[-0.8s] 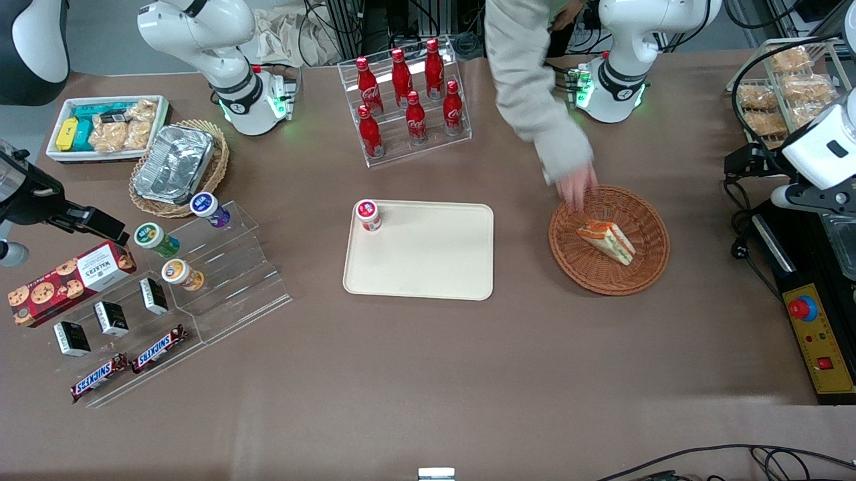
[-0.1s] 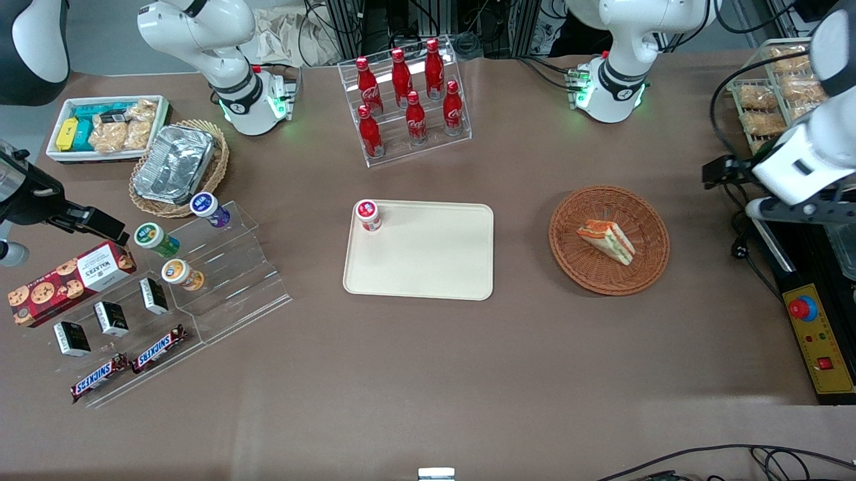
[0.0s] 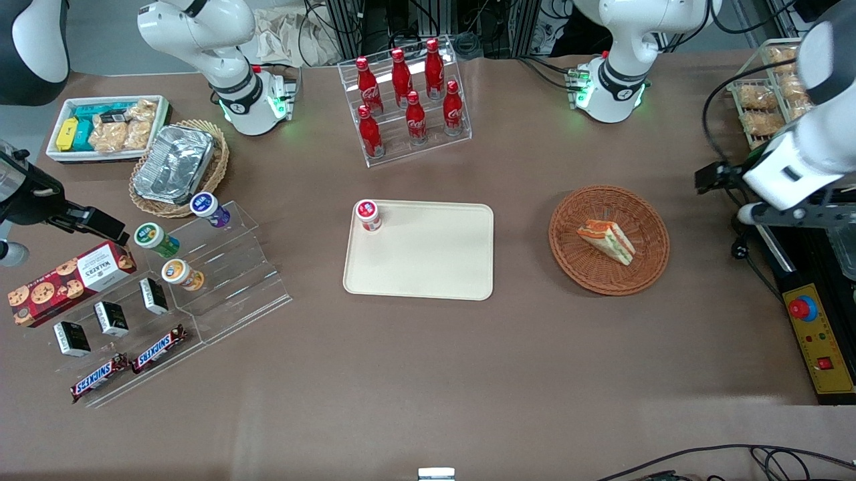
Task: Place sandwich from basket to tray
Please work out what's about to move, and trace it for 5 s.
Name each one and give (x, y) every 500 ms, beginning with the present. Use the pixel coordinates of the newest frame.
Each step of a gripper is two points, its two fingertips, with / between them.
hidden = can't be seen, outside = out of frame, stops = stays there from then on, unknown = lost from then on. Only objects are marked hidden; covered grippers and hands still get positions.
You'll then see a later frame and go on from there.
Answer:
wrapped triangular sandwich: (607, 240) (607, 240) (607, 240) (607, 240) (607, 240) (624, 235) (651, 228) (674, 223) (646, 219) (577, 224) (506, 242)
gripper: (699, 191)/(751, 192) (647, 208)/(686, 195) (610, 240)/(636, 215) (600, 241)/(623, 216) (601, 242)/(617, 223) (612, 234)/(619, 226) (651, 218)/(659, 213) (676, 210)/(685, 206) (646, 205)/(656, 202) (574, 202)/(583, 201) (496, 221)/(505, 222)

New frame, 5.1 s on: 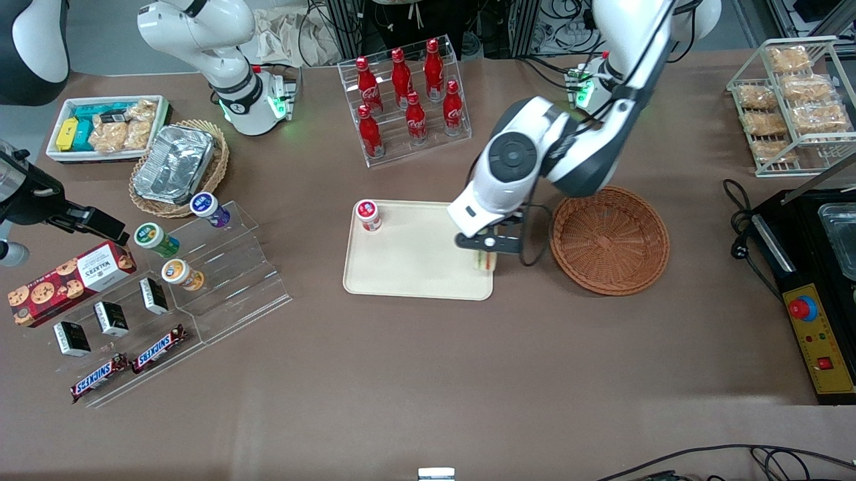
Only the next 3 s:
wrapped triangular sandwich: (487, 246) (473, 254) stops
gripper: (481, 224)/(489, 225) (471, 239)/(478, 240) (468, 241)/(486, 244) (517, 233)/(559, 237) (603, 220)/(651, 223) (677, 206)/(728, 203) (690, 203)/(743, 201)

